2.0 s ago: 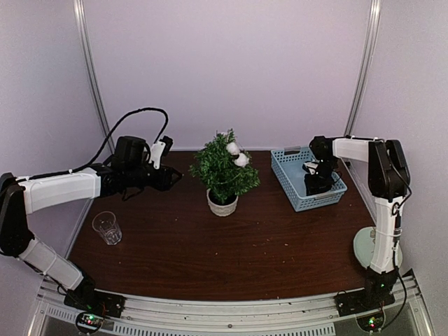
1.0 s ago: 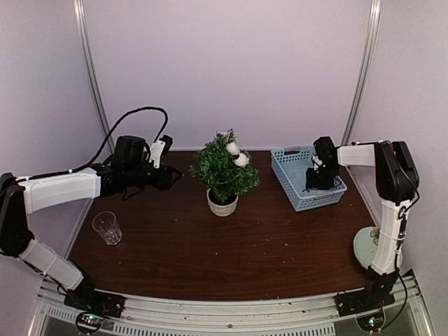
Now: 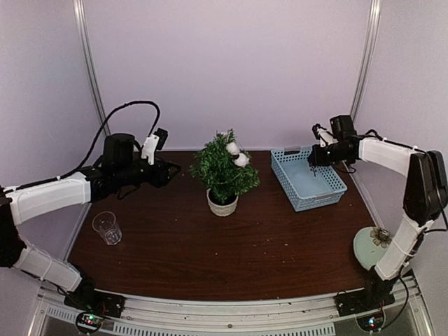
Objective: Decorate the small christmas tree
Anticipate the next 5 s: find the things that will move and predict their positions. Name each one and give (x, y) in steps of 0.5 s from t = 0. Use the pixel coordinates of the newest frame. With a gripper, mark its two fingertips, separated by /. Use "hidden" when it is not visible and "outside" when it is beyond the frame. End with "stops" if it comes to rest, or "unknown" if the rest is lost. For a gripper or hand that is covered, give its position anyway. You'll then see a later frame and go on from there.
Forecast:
red berry sprig: (313, 169) (261, 168) (236, 171) (232, 170) (230, 168) (226, 166) (226, 167) (227, 171) (227, 170) (232, 165) (227, 168)
robot's left gripper: (172, 164)/(181, 169) (207, 161)/(212, 168) (228, 170)/(231, 177) (232, 173)/(233, 174) (232, 173)/(232, 173) (231, 172)/(231, 172) (228, 171)/(228, 172) (230, 176)/(230, 176) (230, 175)/(231, 178) (209, 159)/(214, 170) (213, 164)/(216, 173)
robot's right gripper: (308, 160)/(308, 160) (248, 153)/(248, 153) (224, 164)/(224, 164) (221, 163)/(221, 163) (221, 165)/(221, 162) (225, 166)/(231, 151) (241, 180)/(244, 168) (239, 186)/(241, 176) (238, 183)/(238, 183) (242, 177)/(242, 177) (233, 182)/(233, 181)

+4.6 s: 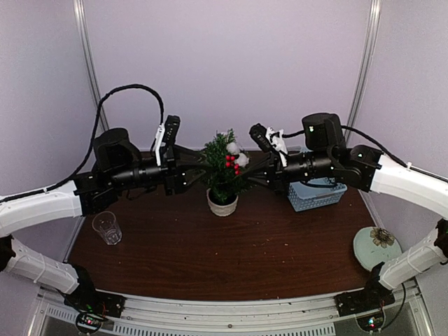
red berry sprig: (232, 164) (226, 169) (222, 174) (212, 163) (194, 147) (197, 150) hidden hidden hidden (203, 157) hidden
robot's left gripper: (207, 158)/(212, 169) (213, 164)/(216, 174) (216, 165)/(218, 169) (212, 163)/(212, 163) (178, 139)/(178, 139) (194, 142)/(194, 142) (203, 154)/(203, 154) (205, 155)/(205, 155) (201, 153)/(206, 157) (198, 149)/(202, 151) (202, 157)/(203, 158)
robot's right gripper: (242, 178)/(242, 178) (232, 183)/(233, 183) (230, 187)/(230, 187) (229, 193)/(234, 178) (241, 183)/(254, 159) (251, 170)/(268, 152) (252, 174)/(271, 160) stops

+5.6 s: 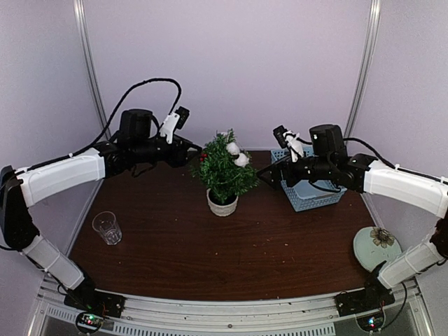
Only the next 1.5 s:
robot's left gripper: (191, 145)/(201, 150) (154, 140)/(176, 146) (130, 178)/(154, 178) (135, 211)/(161, 212)
robot's right gripper: (258, 174)/(276, 164) (286, 152)/(305, 148) (303, 172)/(321, 171) (302, 206)/(319, 206)

